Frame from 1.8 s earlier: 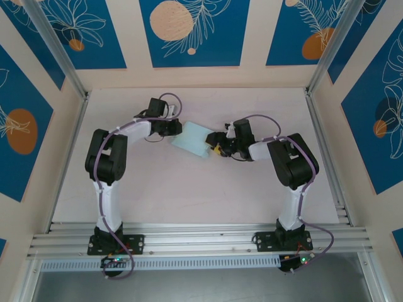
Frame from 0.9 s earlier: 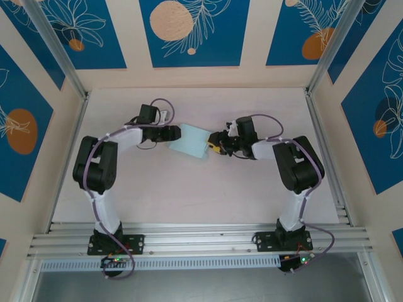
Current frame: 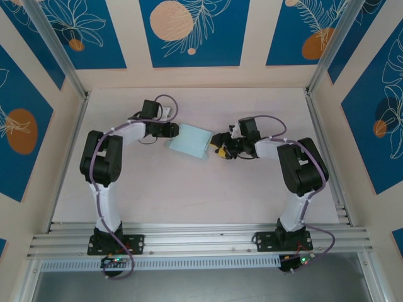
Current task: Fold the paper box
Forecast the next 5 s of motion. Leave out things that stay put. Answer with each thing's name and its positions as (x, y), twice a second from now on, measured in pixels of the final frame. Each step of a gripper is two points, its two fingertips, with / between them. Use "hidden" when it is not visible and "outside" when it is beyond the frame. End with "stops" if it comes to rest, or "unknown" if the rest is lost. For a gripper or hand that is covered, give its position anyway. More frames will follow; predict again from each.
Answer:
light blue paper box: (190, 141) (188, 139) (188, 138) (189, 137) (195, 142) (198, 146) (196, 148) (194, 153) (191, 155) (190, 152) (190, 146)
robot's left gripper: (171, 131)/(178, 132) (173, 130)/(176, 130) (174, 130)/(176, 130) (164, 134)/(176, 133) (182, 139)/(193, 161) (190, 143)/(194, 162) (190, 146)/(192, 157) (187, 149)/(189, 161) (185, 159)/(187, 167) (186, 154)/(188, 160) (188, 141)/(189, 142)
robot's right gripper: (209, 143)/(215, 150) (202, 141)/(209, 149) (197, 138)/(204, 145) (198, 138)/(202, 144) (208, 139)/(211, 147) (208, 146)/(211, 154) (207, 146)/(211, 156) (218, 144)/(223, 157) (228, 142)/(234, 154) (226, 144)/(234, 155) (222, 143)/(230, 152)

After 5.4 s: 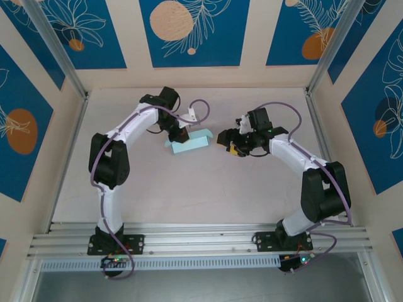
light blue paper box: (190, 142) (193, 153) (195, 158) (196, 160) (196, 160) (197, 160) (199, 160) stops
robot's left gripper: (188, 140)/(188, 140) (190, 147)/(190, 147) (193, 150)/(194, 154) (191, 142)/(195, 155) (182, 126)/(191, 145) (151, 145)/(169, 152) (162, 150)/(171, 153) (171, 148)/(178, 151) (169, 148)/(179, 153) (170, 150)/(180, 154) (176, 158)/(181, 160)
robot's right gripper: (217, 142)/(227, 149) (221, 139)/(233, 144) (222, 141)/(234, 144) (221, 142)/(235, 144) (219, 144)/(232, 144) (217, 143)/(228, 140) (214, 147)/(224, 144) (213, 148)/(221, 145) stops

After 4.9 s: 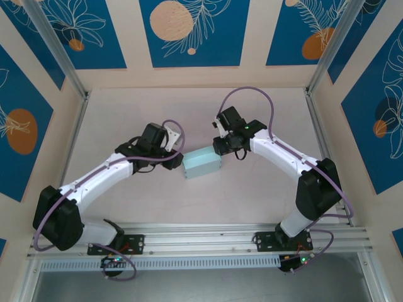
robot's left gripper: (174, 155)/(181, 159) (181, 160)/(182, 160) (179, 155)/(187, 158) (172, 148)/(182, 152) (172, 149)/(178, 152) (175, 150)/(178, 152) (180, 150)/(180, 150) stops

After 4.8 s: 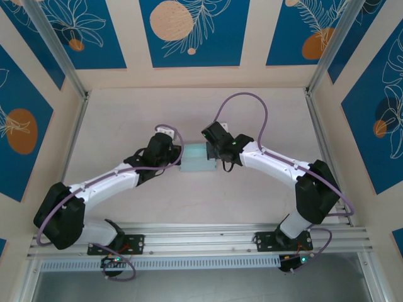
robot's left gripper: (179, 149)/(179, 149) (179, 149)/(179, 149) (179, 149)/(179, 149) (179, 151)/(179, 151) (177, 151)/(180, 152) (166, 156)/(184, 159) (160, 150)/(179, 150) (170, 148)/(181, 147) stops
robot's right gripper: (216, 148)/(216, 148) (216, 148)/(216, 148) (216, 150)/(216, 150) (215, 153)/(215, 153) (215, 152)/(215, 152) (210, 153)/(210, 153) (209, 153)/(209, 153) (207, 155)/(209, 154) (200, 159)/(212, 155) (207, 147)/(221, 148) (206, 151)/(217, 154)

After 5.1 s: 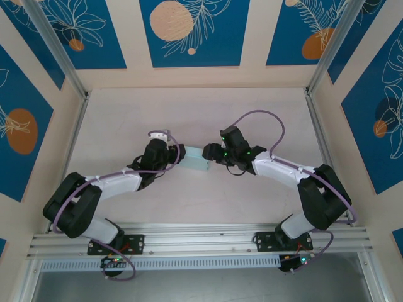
robot's left gripper: (172, 148)/(182, 147) (171, 148)/(182, 147) (167, 150)/(179, 149) (161, 154)/(172, 151) (167, 153)/(171, 151) (169, 150)/(169, 150) (168, 153)/(168, 153) (162, 176)/(164, 176) (153, 167)/(165, 164) (163, 161)/(174, 160) (172, 156)/(181, 155)
robot's right gripper: (206, 152)/(217, 155) (208, 152)/(213, 154) (207, 152)/(211, 154) (207, 151)/(210, 153) (207, 151)/(210, 153) (207, 151)/(210, 152) (206, 152)/(208, 153) (212, 176)/(216, 176) (208, 166)/(221, 168) (199, 163)/(210, 165) (202, 149)/(209, 151)

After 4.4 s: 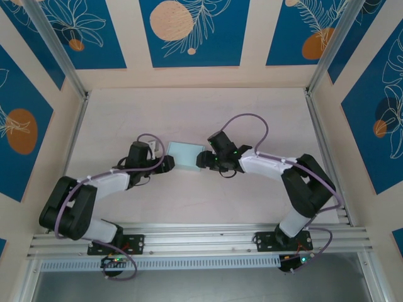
light blue paper box: (186, 156) (189, 151) (193, 147) stops
robot's left gripper: (162, 163)/(173, 161) (170, 157)/(179, 156) (176, 148)/(185, 146) (168, 147)/(183, 143) (129, 146)/(150, 143) (114, 155)/(137, 155) (120, 152)/(143, 154) (122, 148)/(143, 150) (123, 142)/(144, 144) stops
robot's right gripper: (200, 162)/(212, 164) (201, 153)/(208, 155) (205, 144)/(213, 146) (214, 134)/(229, 138) (246, 137)/(268, 142) (257, 140)/(280, 143) (256, 139)/(278, 139) (260, 137)/(282, 138) (255, 141)/(275, 141) stops

